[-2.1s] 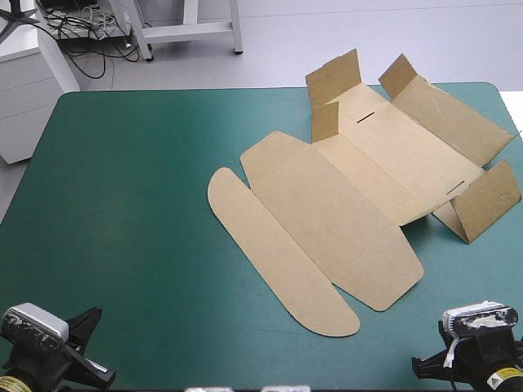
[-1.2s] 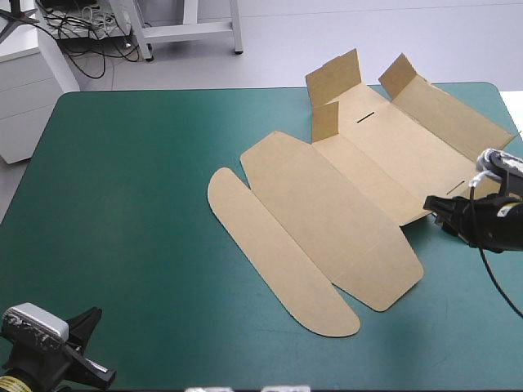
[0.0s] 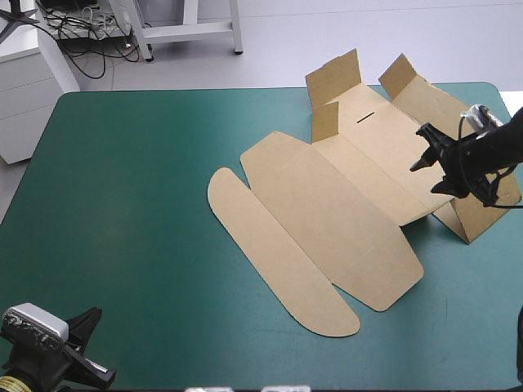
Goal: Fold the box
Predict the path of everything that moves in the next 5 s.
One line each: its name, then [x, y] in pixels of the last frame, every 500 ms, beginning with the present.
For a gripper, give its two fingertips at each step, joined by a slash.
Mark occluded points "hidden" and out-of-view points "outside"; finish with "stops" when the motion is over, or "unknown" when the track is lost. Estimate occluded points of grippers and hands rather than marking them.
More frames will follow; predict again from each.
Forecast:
brown cardboard box: [360, 189] [360, 189] [360, 189] [360, 189] [356, 195] [344, 206] [295, 214] [244, 249] [233, 267] [235, 272] [235, 264]
right gripper: [410, 170]/[431, 191] [432, 186]/[452, 207] [423, 211]/[444, 231] [417, 205]/[431, 221] [416, 214]/[422, 221] [417, 207]/[422, 208] [360, 175]/[366, 175] [282, 179]/[285, 175] [255, 187]/[258, 182] [251, 189]/[252, 184] [251, 183]/[253, 176]

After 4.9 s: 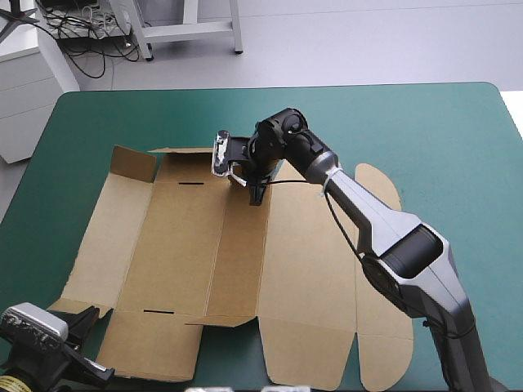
left gripper: [93, 307]/[99, 310] [93, 307]/[99, 310] [93, 307]/[99, 310] [93, 307]/[99, 310] [93, 307]/[99, 310] [91, 293]/[97, 295] [84, 233]/[90, 235] [76, 173]/[82, 174] [46, 161]/[51, 164] [3, 177]/[8, 181] [5, 199]/[14, 180]
right gripper: [249, 182]/[251, 177] [259, 187]/[262, 172] [329, 169]/[338, 157] [401, 150]/[415, 142] [445, 200]/[462, 195] [465, 271]/[482, 268] [463, 268]/[479, 266] [460, 266]/[477, 263] [459, 263]/[476, 261] stops

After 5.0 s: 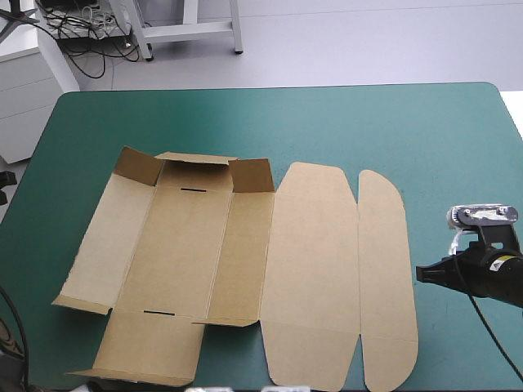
brown cardboard box: [237, 266] [237, 266] [237, 266] [238, 266] [238, 266] [239, 266] [240, 266] [240, 266] [256, 259] [290, 262] [301, 262]
left gripper: [4, 199]/[14, 180] [20, 195]/[28, 191] [52, 221]/[61, 216] [74, 237]/[85, 231] [95, 253]/[108, 246] [114, 267]/[129, 259] [115, 263]/[122, 259] [116, 262]/[121, 259] [138, 221]/[142, 219] [223, 166]/[224, 170] [270, 152]/[270, 158]
right gripper: [459, 260]/[476, 257] [459, 260]/[476, 257] [459, 260]/[476, 257] [459, 262]/[475, 260] [458, 264]/[474, 262] stops

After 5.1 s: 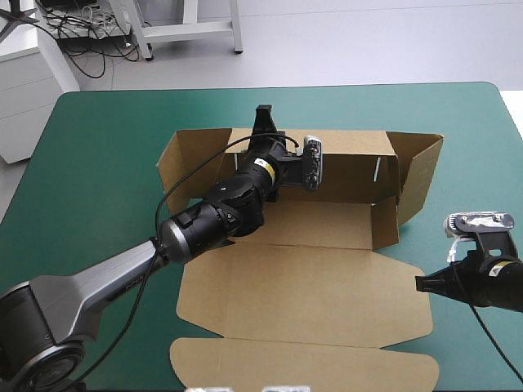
left gripper: [280, 149]/[280, 155] [287, 158]/[287, 164] stops
right gripper: [458, 267]/[474, 265] [451, 260]/[468, 257] [433, 248]/[454, 245] [421, 232]/[445, 229] [434, 164]/[457, 161] [431, 130]/[455, 128] [416, 126]/[441, 125] [416, 151]/[440, 151] [412, 178]/[436, 179] [394, 206]/[417, 207] [381, 213]/[387, 210]

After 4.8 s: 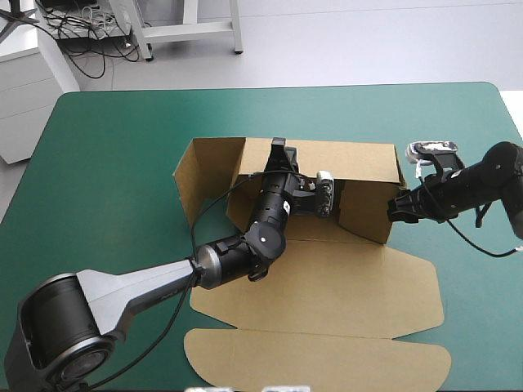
brown cardboard box: [309, 265] [310, 264] [307, 262] [312, 260] [315, 253] [316, 249] [318, 246] [320, 249] [324, 268] [325, 274] [317, 248]
left gripper: [287, 162]/[287, 167] [287, 161]/[287, 166] [282, 158]/[282, 164] [284, 159]/[284, 165] [290, 158]/[290, 165] [302, 151]/[300, 176] [316, 137]/[313, 172] [318, 113]/[320, 137] [229, 63]/[249, 76] [113, 83]/[131, 91] [75, 124]/[92, 131]
right gripper: [388, 215]/[395, 212] [374, 210]/[379, 208] [369, 194]/[378, 196] [374, 198]/[381, 185] [371, 192]/[381, 174] [367, 187]/[379, 170] [368, 182]/[380, 168] [369, 180]/[382, 168] [374, 191]/[385, 181] [376, 194]/[387, 185] [368, 178]/[382, 176]

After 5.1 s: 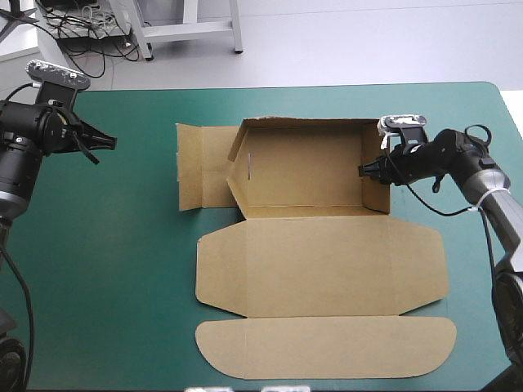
brown cardboard box: [316, 244] [316, 229] [315, 227] [315, 227] [318, 222] [329, 196] [338, 192] [310, 194] [273, 192] [246, 208] [237, 222]
left gripper: [72, 129]/[88, 136] [78, 140]/[95, 145] [69, 149]/[83, 150] [57, 157]/[67, 153] [47, 161]/[56, 155] [56, 163]/[64, 157] [90, 157]/[97, 152] [130, 125]/[133, 121] [157, 114]/[158, 110] [166, 117]/[166, 111] [187, 129]/[187, 122]
right gripper: [367, 176]/[381, 175] [384, 137]/[400, 139] [378, 144]/[392, 144] [368, 158]/[379, 157] [374, 157]/[382, 155] [402, 132]/[409, 130] [422, 128]/[429, 125] [393, 127]/[400, 125] [353, 127]/[359, 125] [312, 136]/[318, 134] [293, 145]/[300, 142]

